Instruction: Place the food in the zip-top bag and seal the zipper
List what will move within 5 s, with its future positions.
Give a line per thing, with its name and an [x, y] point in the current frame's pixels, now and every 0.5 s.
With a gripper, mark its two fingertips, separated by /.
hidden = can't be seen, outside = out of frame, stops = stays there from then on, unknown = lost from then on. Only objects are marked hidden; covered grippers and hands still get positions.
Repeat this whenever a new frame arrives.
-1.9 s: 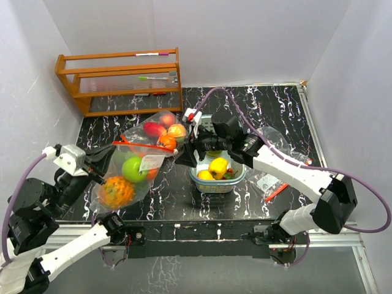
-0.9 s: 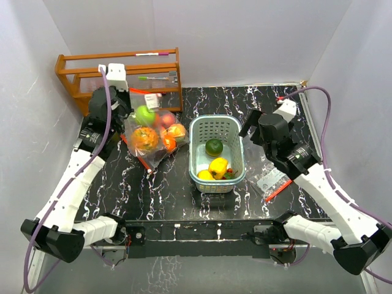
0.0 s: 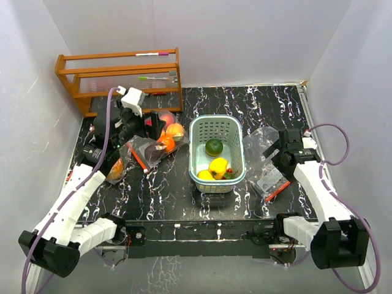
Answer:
clear zip-top bag with red zipper: [272, 163] [271, 162] [270, 160] [271, 152] [273, 139] [265, 127] [258, 123] [258, 124] [260, 125] stops
robot's left gripper: [144, 113]/[166, 122] [155, 126]/[175, 138] [153, 129]/[173, 143] [155, 131]/[175, 145] [172, 124]/[187, 142] [200, 116]/[210, 129] [221, 105]/[225, 110] [248, 113]/[254, 112] [258, 109]/[265, 105] [266, 107]/[268, 105] [269, 109]/[269, 109]
robot's right gripper: [268, 157]/[284, 174] [268, 174]/[284, 191] [274, 176]/[283, 185] [284, 169]/[285, 170] [294, 124]/[295, 125] [274, 116]/[275, 117] [267, 114]/[268, 114] [266, 114]/[267, 114] [266, 116]/[267, 116] [265, 118]/[266, 118] [264, 120]/[267, 119]

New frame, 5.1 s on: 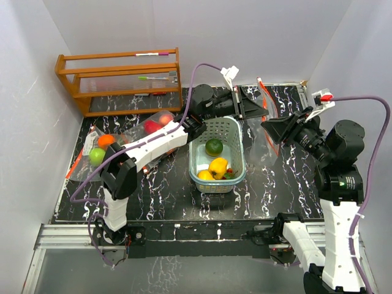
clear zip-top bag with red zipper: [262, 126] [260, 129] [259, 125] [256, 120] [241, 108] [226, 96] [201, 93] [152, 112] [154, 134] [158, 136] [159, 136]
robot's left gripper: [268, 112]/[268, 112] [258, 125]/[258, 125] [259, 121]/[260, 121] [258, 125]/[259, 125] [235, 137]/[235, 137] [222, 124]/[223, 125] [166, 80]/[167, 81] [122, 105]/[123, 106] [142, 124]/[143, 125] [149, 129]/[150, 129] [152, 131]/[153, 131]
robot's right gripper: [263, 121]/[269, 119] [266, 119]/[280, 119] [263, 128]/[272, 128] [281, 131]/[283, 131] [301, 139]/[302, 140] [269, 133]/[290, 132] [260, 131]/[276, 126] [254, 124]/[267, 123] [204, 138]/[219, 134] [208, 162]/[226, 159] [209, 172]/[229, 170]

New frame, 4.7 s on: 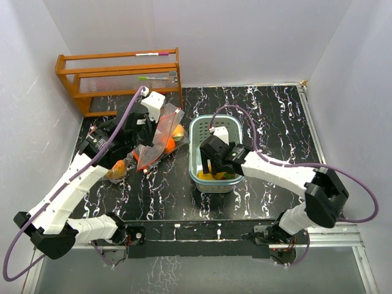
clear zip-top bag with red zipper: [159, 136] [159, 136] [160, 138] [162, 139] [162, 137] [164, 133] [168, 138] [166, 145] [162, 150] [164, 152] [168, 154]
yellow bell pepper: [218, 167] [217, 170] [214, 152] [195, 140] [177, 140] [179, 141] [172, 150] [163, 159] [160, 162] [163, 163] [166, 164]
yellow lemon: [206, 176] [207, 184] [207, 184] [207, 184] [207, 184] [207, 184] [207, 184] [207, 184] [207, 183] [209, 175] [202, 154]
red berry sprig with leaves: [229, 174] [228, 180] [228, 180] [228, 180] [228, 180] [228, 180] [228, 180] [228, 180] [227, 181] stops
robot's left gripper: [151, 130]/[152, 130] [151, 131]/[152, 131] [155, 132]/[156, 133] [168, 134]/[169, 135] [169, 133]/[170, 133] [176, 142]/[177, 142] [167, 143]/[168, 143] [154, 139]/[155, 139] [150, 143]/[151, 143] [152, 144]/[153, 144] [158, 146]/[159, 146]
robot's right gripper: [208, 167]/[227, 164] [210, 171]/[224, 170] [206, 151]/[224, 150] [171, 149]/[183, 140] [168, 146]/[182, 139] [170, 132]/[187, 128] [180, 152]/[198, 141] [199, 170]/[220, 163] [201, 186]/[219, 180] [202, 187]/[216, 182] [194, 148]/[208, 141]

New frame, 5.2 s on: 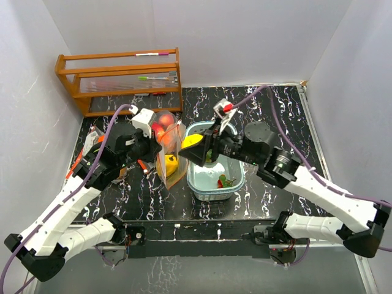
yellow lemon: [193, 143] [170, 150] [171, 165] [171, 172] [170, 172] [168, 173] [168, 173] [171, 174] [173, 173] [172, 173] [168, 172]
red berry sprig with leaves: [225, 182] [225, 182] [225, 182] [225, 182] hidden hidden [214, 143] [202, 149] [183, 166] [176, 169] [171, 167]
robot's left gripper: [160, 146]/[161, 146] [161, 146]/[162, 147] [161, 146]/[162, 146] [162, 146]/[163, 147] [160, 147]/[161, 147] [160, 147]/[161, 147] [162, 147]/[163, 147] [169, 146]/[170, 147] [168, 143]/[169, 143] [166, 143]/[167, 144] [157, 141]/[157, 142]
robot's right gripper: [179, 150]/[189, 140] [159, 157]/[168, 148] [168, 154]/[185, 144] [199, 164]/[221, 161] [210, 188]/[232, 184] [222, 187]/[224, 187] [214, 149]/[216, 149] [190, 142]/[191, 141] [174, 156]/[180, 154] [181, 154]/[201, 145] [203, 154]/[225, 153]

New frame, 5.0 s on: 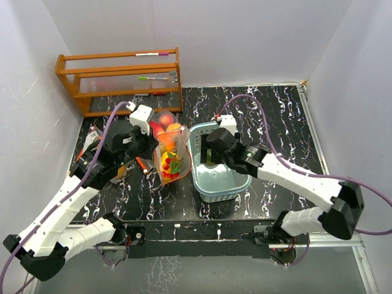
light blue plastic basket: [218, 162] [218, 160] [217, 153] stops
red berry sprig with leaves: [171, 167] [168, 167] [168, 167] [170, 167] [172, 168] [172, 169] [173, 169] [173, 169] [174, 170] [178, 170] [179, 173]
round green citrus: [211, 156] [211, 156] hidden [209, 148] [209, 148] hidden hidden [211, 137] [192, 156] [182, 153] [176, 153]
robot's left gripper: [157, 142]/[158, 142] [155, 141]/[156, 141] [154, 141]/[155, 142] [157, 141]/[158, 141] [161, 140]/[161, 141] [162, 144]/[163, 144] [162, 144]/[163, 144] [162, 143]/[163, 144] [165, 144]/[165, 144] [165, 146]/[166, 147] [164, 150]/[165, 150]
robot's right gripper: [203, 153]/[224, 152] [203, 155]/[224, 155] [214, 159]/[216, 159] [215, 136]/[221, 135] [204, 149]/[225, 146] [200, 150]/[219, 146] [205, 148]/[218, 145] [210, 136]/[224, 132] [184, 168]/[190, 155] [176, 154]/[190, 149] [165, 158]/[184, 148]

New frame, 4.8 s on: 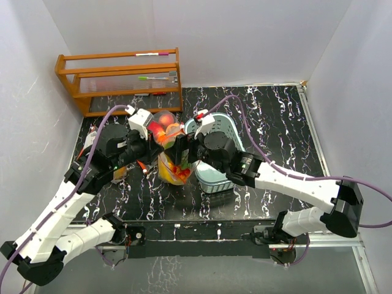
clear zip-top bag with red zipper: [176, 158] [174, 164] [173, 164] [179, 165] [191, 172] [204, 180] [210, 184] [211, 185] [216, 184] [213, 182] [214, 182]
light blue plastic basket: [216, 153] [216, 153] [216, 153] [216, 153] [220, 151] [225, 148] stops
yellow bell pepper: [167, 168] [164, 171] [164, 171] [173, 177] [189, 185] [208, 194] [216, 198] [218, 198] [223, 196] [220, 194] [220, 194]
yellow lemon: [175, 177] [171, 180] [170, 180] [183, 184] [199, 191] [215, 197] [222, 201] [223, 201] [228, 196] [225, 193] [224, 194]
red berry sprig with leaves: [180, 171] [178, 176] [176, 176] [185, 177] [195, 183] [205, 190] [209, 194] [211, 194] [216, 195] [213, 192] [212, 188]
round green citrus: [176, 150] [176, 159] [175, 158] [177, 159] [187, 166] [199, 175] [205, 179] [204, 181] [203, 183] [200, 183] [200, 183]
robot's left gripper: [163, 148]/[164, 148] [165, 150]/[166, 150] [165, 149]/[166, 149] [171, 156]/[172, 157] [168, 153]/[180, 173] [175, 154]/[182, 180] [187, 149]/[193, 174] [195, 151]/[198, 172] [199, 159]/[199, 161] [194, 159]/[194, 161] [194, 160]/[194, 162]
robot's right gripper: [165, 150]/[185, 142] [183, 166]/[202, 159] [190, 167]/[205, 164] [191, 156]/[192, 156] [213, 157]/[214, 157] [214, 166]/[215, 165] [212, 169]/[213, 168] [211, 170]/[212, 170] [210, 171]/[215, 167] [199, 170]/[215, 153] [188, 175]/[202, 152]

